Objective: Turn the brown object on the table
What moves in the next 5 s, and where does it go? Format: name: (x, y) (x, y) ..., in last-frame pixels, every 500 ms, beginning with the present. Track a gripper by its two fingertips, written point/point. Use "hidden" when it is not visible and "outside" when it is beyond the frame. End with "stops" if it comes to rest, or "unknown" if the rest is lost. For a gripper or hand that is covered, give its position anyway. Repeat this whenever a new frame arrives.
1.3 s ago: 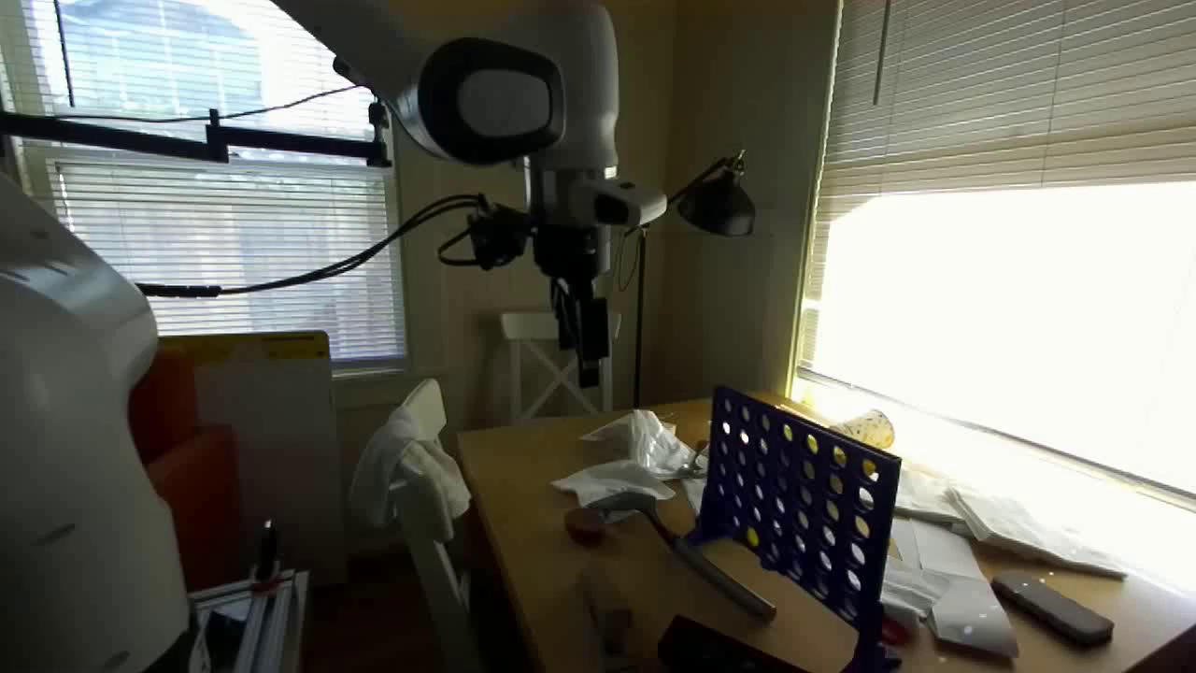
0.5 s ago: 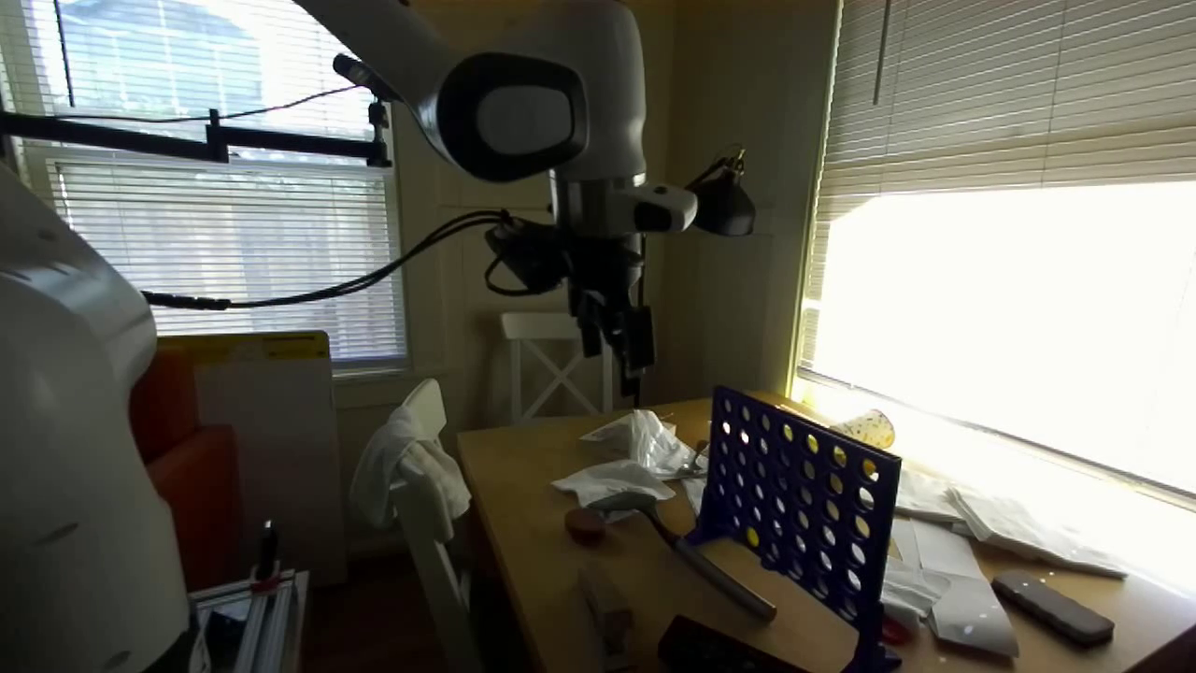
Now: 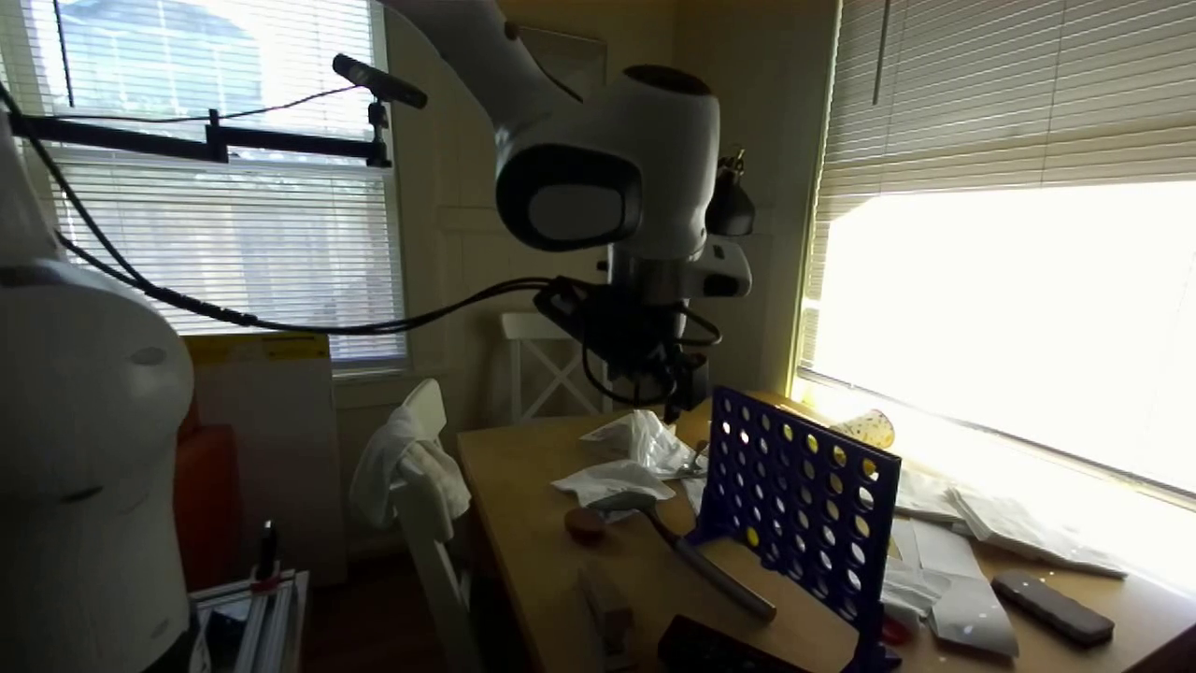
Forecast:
gripper: (672, 418)/(619, 379) (656, 420)/(609, 375) (653, 420)/(610, 371) (639, 506)/(607, 438) (634, 550)/(608, 482) (631, 540)/(603, 477) (625, 545)/(599, 486) (614, 547)/(590, 491) (609, 547)/(585, 491) (606, 543)/(583, 488) (595, 543)/(574, 487)

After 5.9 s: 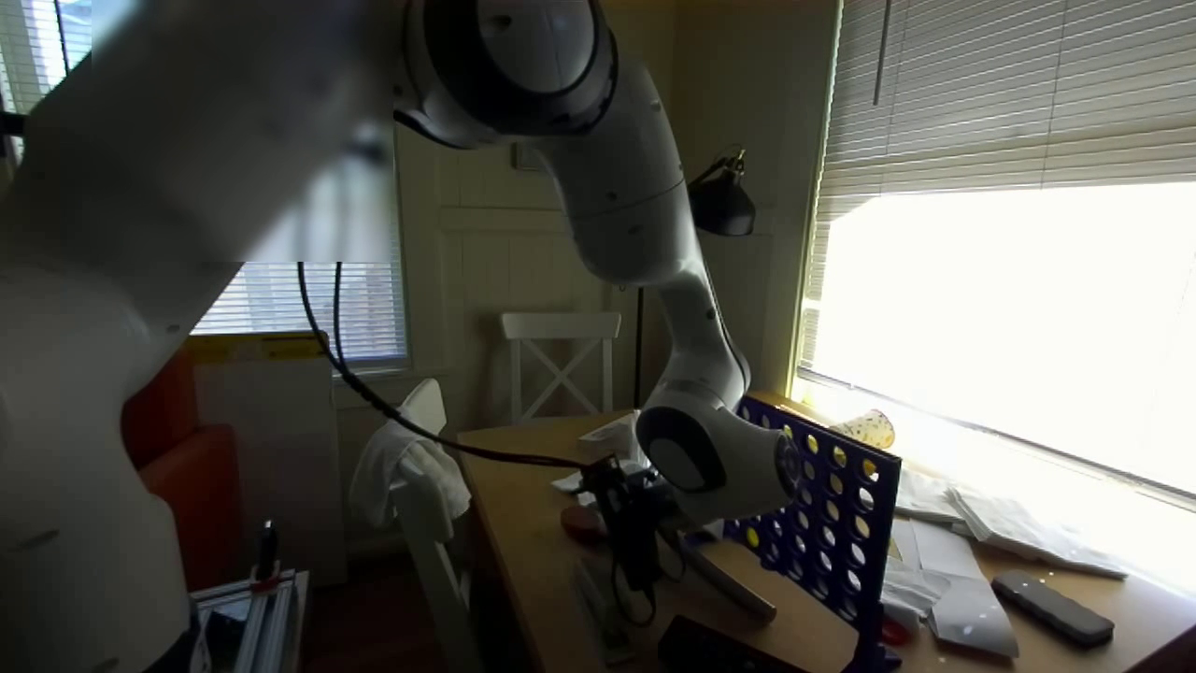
small brown bowl: (583, 523) (580, 520) (578, 517) (577, 515) (576, 512) (568, 506) (545, 495) (524, 486) (518, 480) (521, 479) (537, 480)
grey stapler: (604, 608) (604, 608) (604, 607) (605, 606) (605, 606) (601, 602) (589, 593) (579, 587) stops
gripper: (591, 541)/(574, 496) (587, 537)/(572, 496) (581, 526)/(569, 485) (579, 520)/(570, 487) (577, 517)/(573, 502) (575, 515)/(572, 504) (540, 496)/(537, 484) (533, 487)/(528, 476) (520, 479)/(514, 470) (525, 464)/(518, 457) (545, 458)/(538, 453)

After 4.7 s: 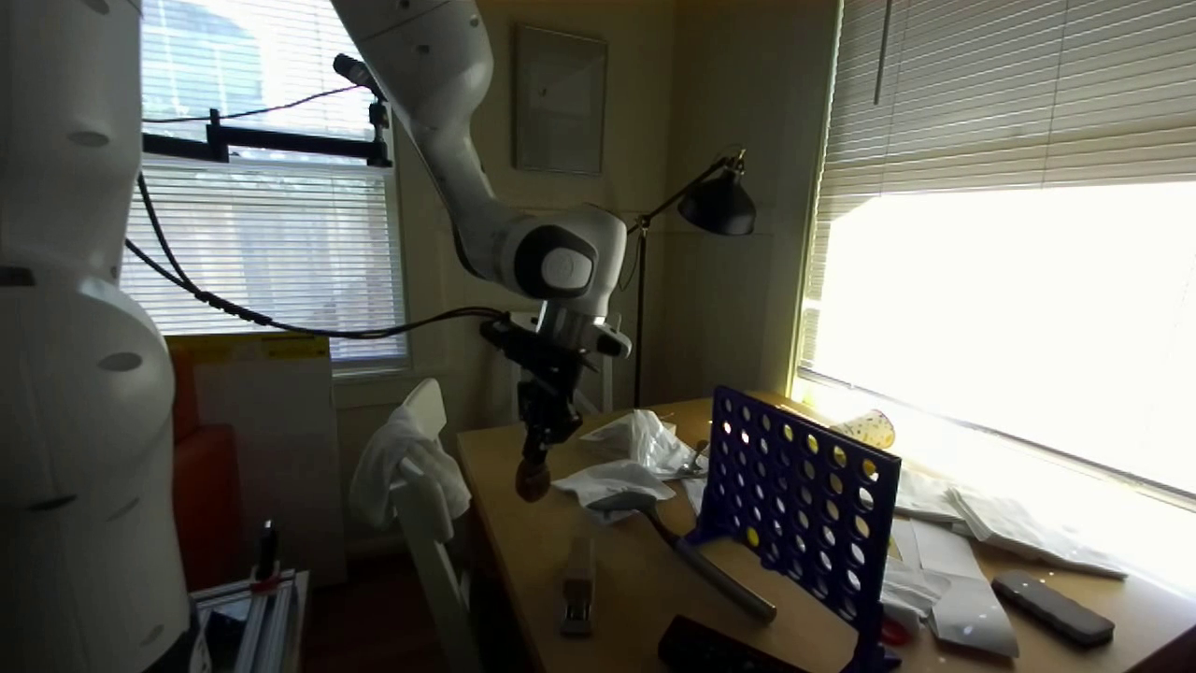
small brown bowl: (533, 480) (540, 480) (546, 480) (605, 494) (653, 507) (672, 520) (680, 535) (673, 557) (670, 564) (668, 569) (665, 574)
gripper: (538, 461)/(531, 455) (544, 459)/(538, 453) (552, 451)/(544, 449) (599, 455)/(591, 459) (654, 468)/(644, 474) (684, 480)/(675, 485) (674, 505)/(666, 509) (667, 526)/(658, 529) (666, 537)/(657, 539) (667, 536)/(657, 538) (668, 544)/(638, 550)

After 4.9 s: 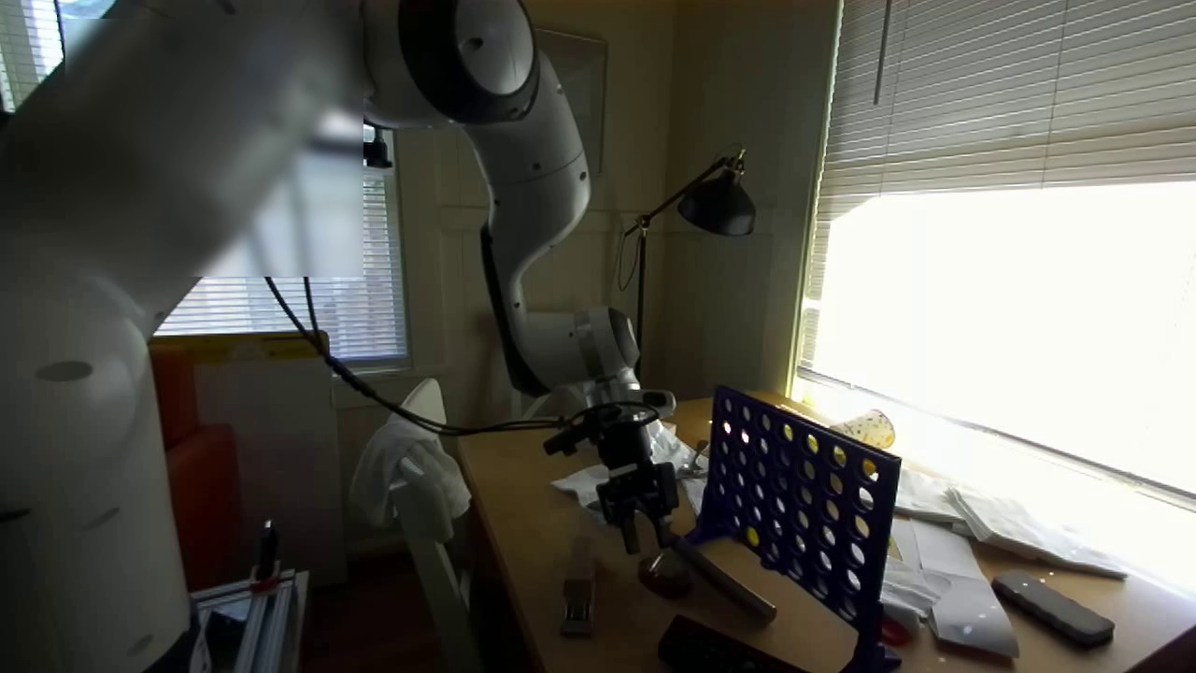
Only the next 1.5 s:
gripper: (668, 543)/(639, 549) (669, 502)/(635, 512) (623, 399)/(598, 404) (601, 369)/(586, 373)

